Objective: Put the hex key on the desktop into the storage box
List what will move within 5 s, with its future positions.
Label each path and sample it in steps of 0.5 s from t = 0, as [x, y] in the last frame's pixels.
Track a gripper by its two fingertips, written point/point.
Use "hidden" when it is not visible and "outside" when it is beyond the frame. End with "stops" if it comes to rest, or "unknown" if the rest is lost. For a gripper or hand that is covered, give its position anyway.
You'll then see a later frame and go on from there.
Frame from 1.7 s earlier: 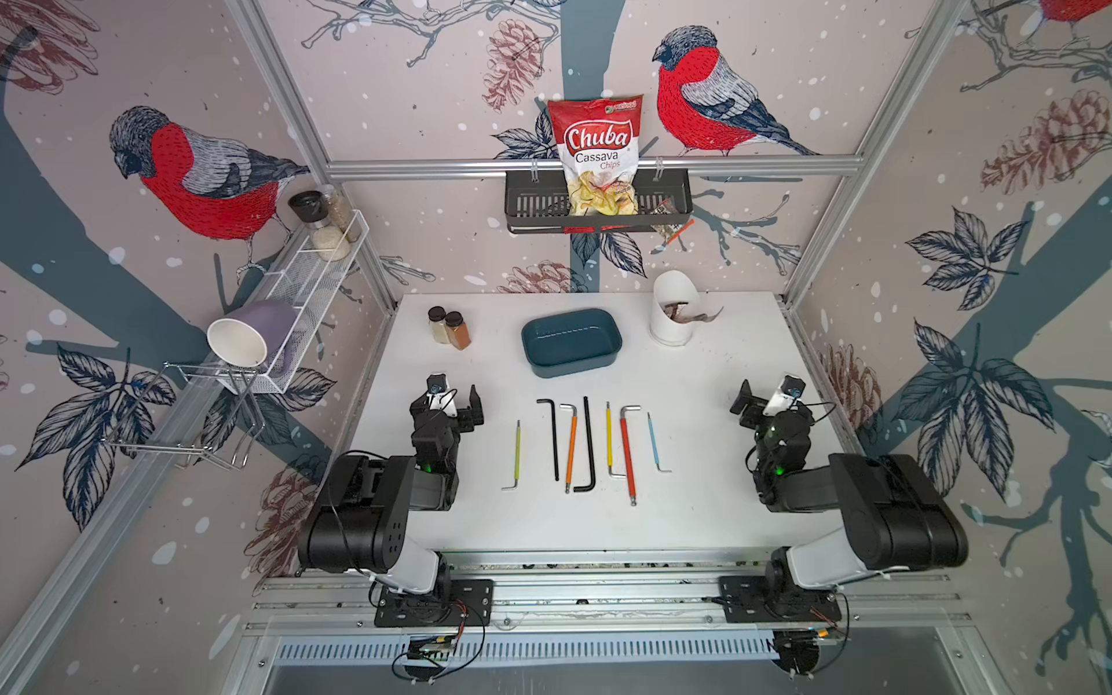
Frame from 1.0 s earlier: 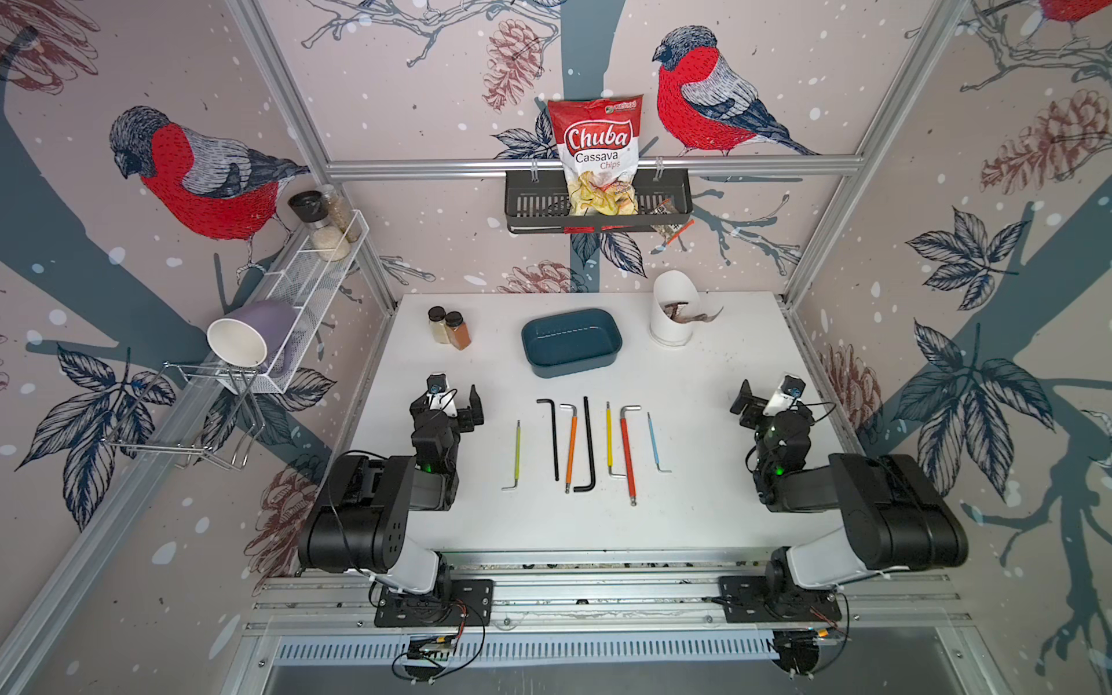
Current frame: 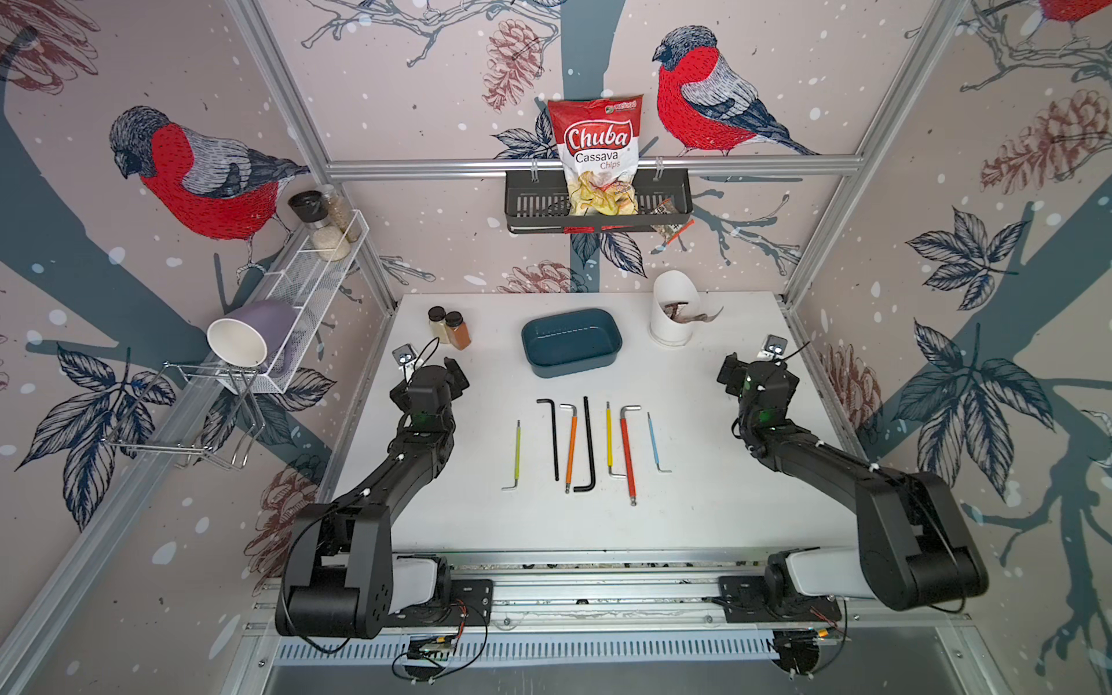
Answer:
robot's left gripper: [407, 380]/[446, 361] [443, 364]/[479, 348] [467, 354]/[503, 343] [468, 361]/[503, 351] stops
robot's right gripper: [734, 356]/[779, 369] [686, 357]/[725, 363] [648, 412]/[674, 412] [644, 435]/[667, 433] [643, 439]/[663, 437] [650, 437]/[657, 436] [647, 434]/[649, 433] [647, 429]/[648, 429] [635, 439]/[646, 438] [632, 442]/[639, 440] [633, 436]/[635, 436]

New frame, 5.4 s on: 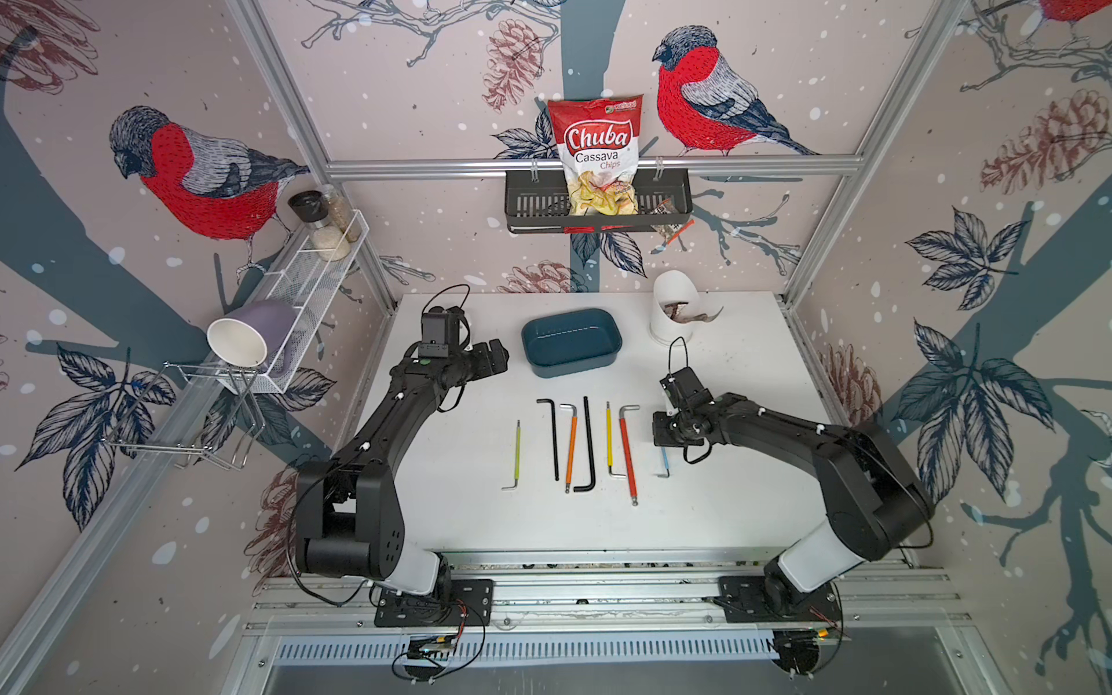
light blue hex key: [664, 448] [655, 414] [605, 384] [582, 387] [582, 387] [582, 387] [579, 387] [579, 386] [587, 386] stops
robot's left gripper: [471, 365]/[507, 355] [475, 337]/[510, 326] [472, 331]/[507, 321] [466, 336]/[501, 324] stops
robot's right gripper: [658, 436]/[660, 436] [650, 400]/[652, 401] [607, 345]/[607, 346] [570, 336]/[581, 339] [591, 375]/[605, 367] [589, 387]/[601, 376] [586, 389]/[597, 379] [598, 402]/[608, 393] [596, 395]/[608, 385] [593, 395]/[604, 386] [594, 394]/[595, 394]

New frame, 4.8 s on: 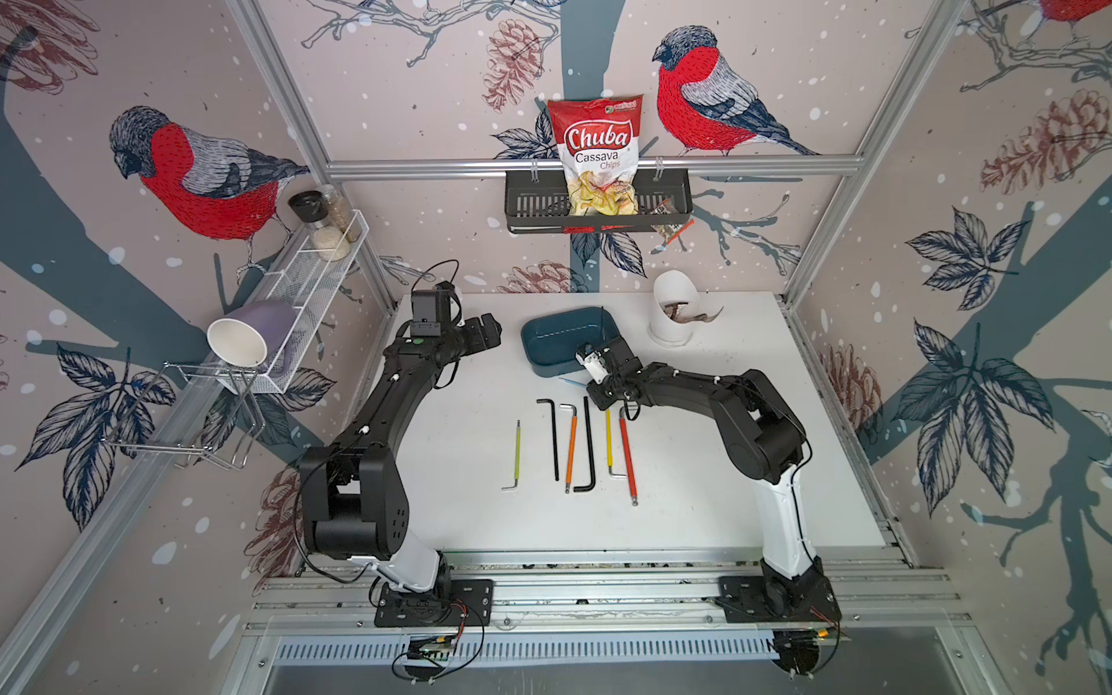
robot's right gripper: [592, 396]/[599, 391] [603, 401]/[604, 400] [599, 396]/[608, 388] [599, 404]/[604, 399] [596, 403]/[597, 402] [604, 389]/[605, 388] [590, 340]/[592, 339] [605, 382]/[622, 377] [614, 434]/[632, 433] [615, 454]/[631, 454] [625, 447]/[629, 447]

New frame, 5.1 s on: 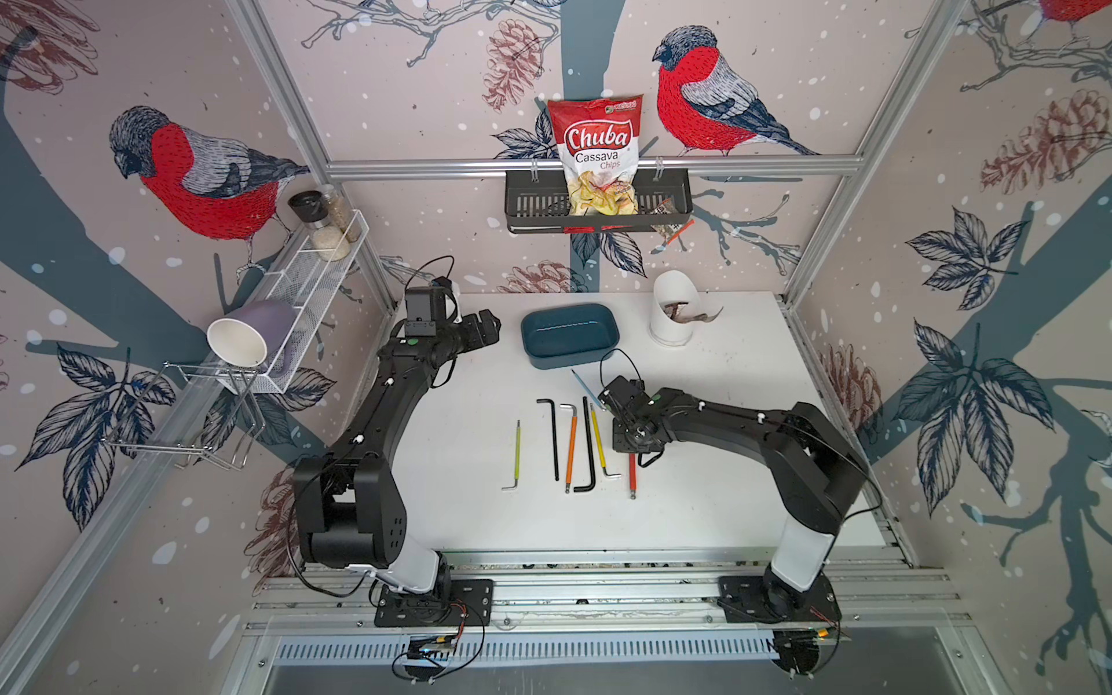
red hex key: [632, 447] [620, 375] [580, 321] [579, 317] [582, 315] [577, 321] [574, 323] [575, 328] stops
robot's right gripper: [628, 442]/[633, 442] [617, 367]/[621, 369] [581, 313]/[583, 316] [578, 311]/[580, 314] [585, 307]/[586, 311] [575, 309]/[579, 319] [570, 305]/[577, 321] [573, 309]/[580, 327] [572, 309]/[581, 330] [582, 306]/[597, 320] [580, 322]/[595, 331]

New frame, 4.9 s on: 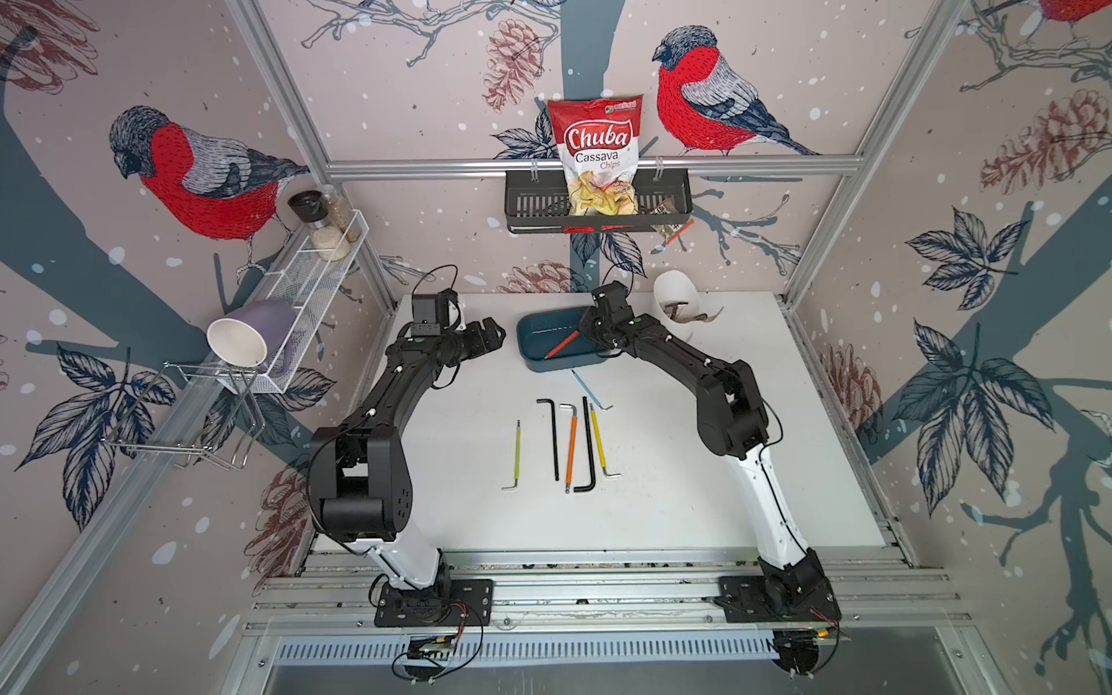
light blue hex key: [589, 389] [592, 394] [615, 414] [625, 422] [625, 422] [625, 422] [625, 422] [625, 422] [625, 422] hidden hidden
red hex key: [575, 335] [578, 338] [585, 342] [581, 333] [579, 354] [579, 363] [577, 363] [584, 356] [590, 350] stops
teal storage box: [566, 339] [569, 342] [576, 357] [578, 360] [579, 360] [575, 361] [575, 361] [583, 354] [589, 348] stops
robot's left gripper: [472, 346]/[504, 333] [497, 341]/[526, 328] [513, 344]/[540, 332] [510, 336]/[538, 323] [492, 329]/[526, 319] [488, 332]/[523, 324] [511, 369]/[541, 358] [534, 371]/[558, 359] [528, 336]/[554, 323] [477, 331]/[512, 322] [469, 339]/[506, 330]
robot's right gripper: [579, 320]/[593, 329] [581, 321]/[595, 330] [589, 323]/[592, 326] [585, 308]/[589, 311] [584, 333]/[589, 336] [575, 338]/[588, 348] [581, 315]/[599, 326] [624, 351]/[644, 357] [636, 387]/[656, 390] [596, 425]/[614, 422] [593, 451]/[607, 448]

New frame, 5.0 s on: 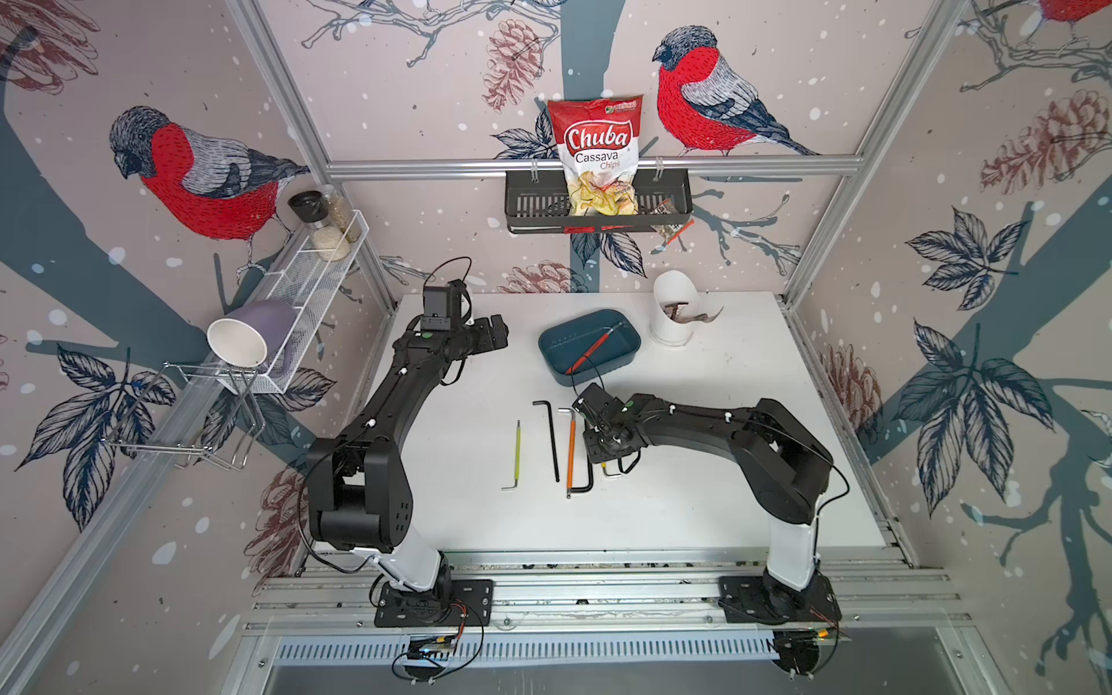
yellow hex key: [601, 441] [599, 441] [603, 438] [603, 379] [587, 346] [589, 334] [592, 334] [595, 340] [597, 349] stops
robot's right gripper: [593, 452]/[608, 448] [595, 448]/[595, 448] [599, 441]/[602, 440] [600, 381]/[602, 382] [584, 344]/[585, 346] [587, 328]/[589, 335] [587, 315]/[592, 332] [587, 318]/[595, 340] [577, 308]/[595, 337] [577, 341]/[606, 355] [577, 416]/[600, 415]

